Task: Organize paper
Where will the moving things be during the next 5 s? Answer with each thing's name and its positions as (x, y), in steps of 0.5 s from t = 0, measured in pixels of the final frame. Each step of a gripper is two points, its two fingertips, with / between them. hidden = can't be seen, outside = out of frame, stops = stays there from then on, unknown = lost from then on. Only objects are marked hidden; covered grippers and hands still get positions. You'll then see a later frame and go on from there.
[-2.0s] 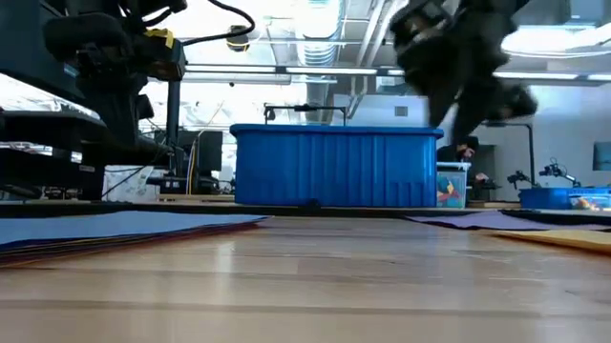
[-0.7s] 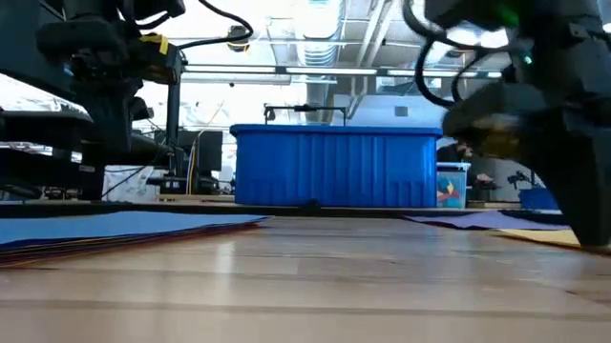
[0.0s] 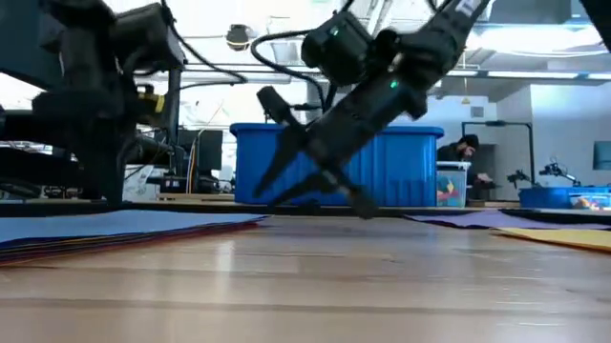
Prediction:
light blue paper sheet: (105, 225) (117, 222) (112, 223) (114, 227) stops
purple paper sheet: (107, 230) (117, 226) (114, 228) (116, 231) (116, 232) (116, 232) (116, 232) (116, 232) (116, 232) (119, 230) (121, 230)
yellow paper sheet: (110, 233) (120, 229) (124, 230) (124, 234) (123, 235) (121, 235) (121, 235) (122, 235) (124, 234) (127, 233) (129, 232)
left gripper: (112, 206)/(119, 204) (140, 215)/(148, 213) (145, 221)/(152, 219) (146, 224)/(153, 222) stops
right gripper: (256, 196)/(270, 206) (259, 208)/(274, 223) (263, 169)/(277, 186) (264, 177)/(278, 193) (277, 184)/(291, 199) (292, 188)/(306, 202) (298, 191)/(312, 203) (288, 194)/(304, 204) (279, 196)/(295, 206) (260, 170)/(279, 180) (243, 147)/(262, 160)

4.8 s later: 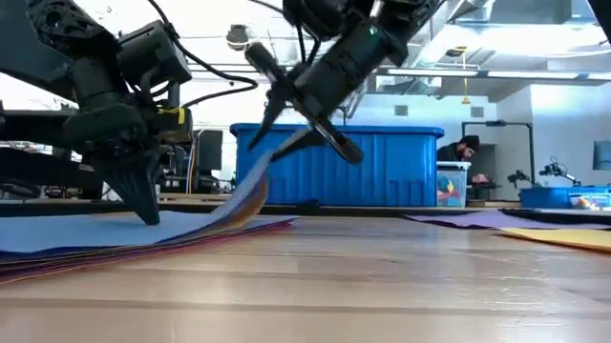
light blue paper sheet: (119, 226) (116, 226) (100, 228) (115, 229) (115, 229) (115, 228) (115, 222) (115, 208) (114, 189) (111, 181) (113, 191)
purple paper sheet: (121, 230) (121, 230) (115, 232) (116, 232) (116, 232) (116, 232) (118, 228) (123, 213) (126, 191) (116, 187) (123, 198)
yellow paper sheet: (129, 232) (129, 232) (120, 235) (120, 235) (120, 235) (120, 235) (124, 233) (130, 222) (133, 212) (129, 228) (129, 229)
right gripper: (248, 150)/(268, 161) (236, 142)/(253, 158) (232, 132)/(249, 151) (241, 187)/(261, 203) (249, 205)/(269, 223) (251, 207)/(271, 227) (240, 203)/(261, 222) (220, 180)/(240, 198) (202, 148)/(220, 169) (212, 164)/(230, 184) (211, 172)/(226, 197)

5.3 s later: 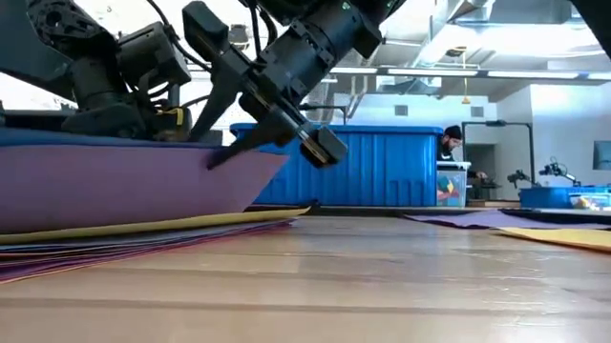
light blue paper sheet: (110, 178) (110, 167) (106, 180) (106, 208) (115, 224) (117, 226) (119, 227) (124, 227) (144, 231) (174, 235) (183, 236)
purple paper sheet: (119, 185) (115, 175) (120, 191) (121, 220) (117, 228) (119, 229) (120, 231) (124, 231) (142, 234) (169, 239) (177, 240)
yellow paper sheet: (129, 229) (129, 229) (129, 228) (126, 230) (123, 232) (123, 233) (124, 234) (127, 235) (143, 238) (168, 241) (177, 242)
left gripper: (150, 225)/(157, 223) (150, 225)/(157, 223) (150, 225)/(157, 223) (150, 225)/(157, 223) (149, 221)/(156, 219) (148, 211)/(154, 209) (147, 201)/(153, 199) (152, 212)/(158, 210) (155, 217)/(161, 216) (157, 219)/(163, 217) (187, 181)/(193, 179)
right gripper: (187, 144)/(207, 168) (180, 124)/(199, 149) (172, 115)/(192, 140) (193, 134)/(216, 158) (228, 167)/(252, 187) (226, 151)/(247, 169) (223, 134)/(243, 151) (217, 168)/(234, 178) (244, 188)/(259, 193) (294, 199)/(305, 199) (333, 177)/(347, 179)

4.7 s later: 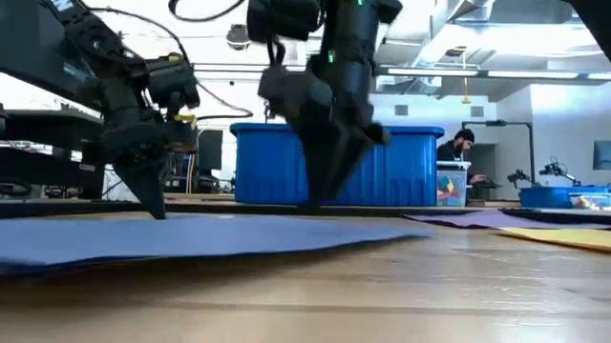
light blue paper sheet: (186, 237) (181, 235) (181, 235) (181, 236) (184, 233) (189, 231) (185, 224) (191, 210) (254, 194) (290, 200) (327, 206)
left gripper: (158, 219)/(164, 218) (201, 172)/(207, 169) (218, 195)/(225, 192) (225, 230)/(233, 228) (224, 230)/(232, 228) (224, 230)/(232, 228) (215, 205)/(223, 202) (200, 166)/(207, 163) (188, 144)/(193, 141) (190, 145)/(196, 142) (192, 145)/(198, 143)
right gripper: (314, 204)/(324, 201) (355, 175)/(371, 179) (416, 208)/(436, 213) (405, 225)/(424, 237) (401, 212)/(417, 229) (381, 206)/(396, 226) (341, 187)/(353, 198) (307, 157)/(314, 155) (322, 154)/(327, 151) (341, 172)/(346, 169) (361, 189)/(365, 187)

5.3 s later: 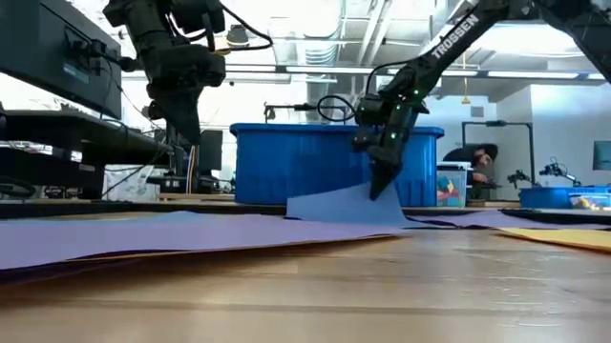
light blue paper sheet: (348, 210) (353, 215) (358, 221) (357, 221) (354, 220) (349, 218) (347, 220) stops
left gripper: (194, 146)/(200, 143) (194, 146)/(200, 143) (195, 146)/(200, 143) (195, 146)/(200, 143) (195, 146)/(200, 143) (195, 146)/(200, 143) (195, 146)/(200, 143) (195, 146)/(200, 143) (208, 164)/(215, 161) (226, 187)/(232, 184) (229, 222)/(237, 220)
right gripper: (372, 200)/(376, 197) (366, 195)/(373, 191) (360, 190)/(369, 184) (354, 212)/(366, 205) (345, 220)/(357, 212) (346, 219)/(358, 212) (342, 219)/(355, 212) (339, 218)/(351, 212) (349, 209)/(364, 209) (362, 198)/(380, 206) (378, 216)/(410, 228)

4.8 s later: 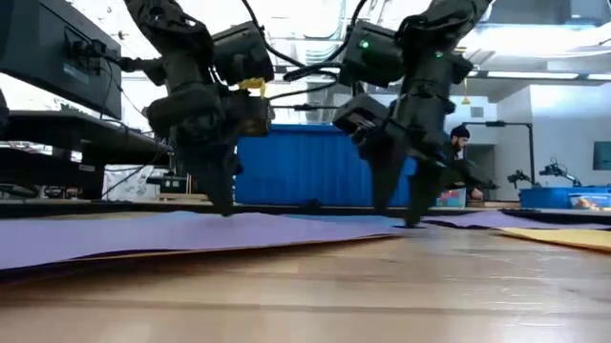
purple paper sheet: (177, 236) (177, 236) (181, 234) (198, 229) (214, 224) (268, 213) (377, 191) (449, 197) (476, 207) (483, 208) (484, 208)
left gripper: (223, 216)/(231, 214) (238, 230)/(245, 228) (238, 230)/(245, 228) (230, 221)/(237, 219) (222, 212)/(229, 210) (219, 188)/(227, 186) (226, 142)/(233, 140) (231, 128)/(238, 126) (233, 134)/(239, 131) (229, 137)/(234, 134) (221, 137)/(227, 135)
right gripper: (378, 213)/(410, 227) (378, 219)/(410, 229) (375, 200)/(403, 214) (363, 197)/(384, 204) (352, 193)/(365, 195) (368, 182)/(375, 179) (425, 157)/(430, 155) (460, 169)/(464, 167) (472, 186)/(476, 184) (478, 187)/(482, 185) (482, 186)/(485, 184)

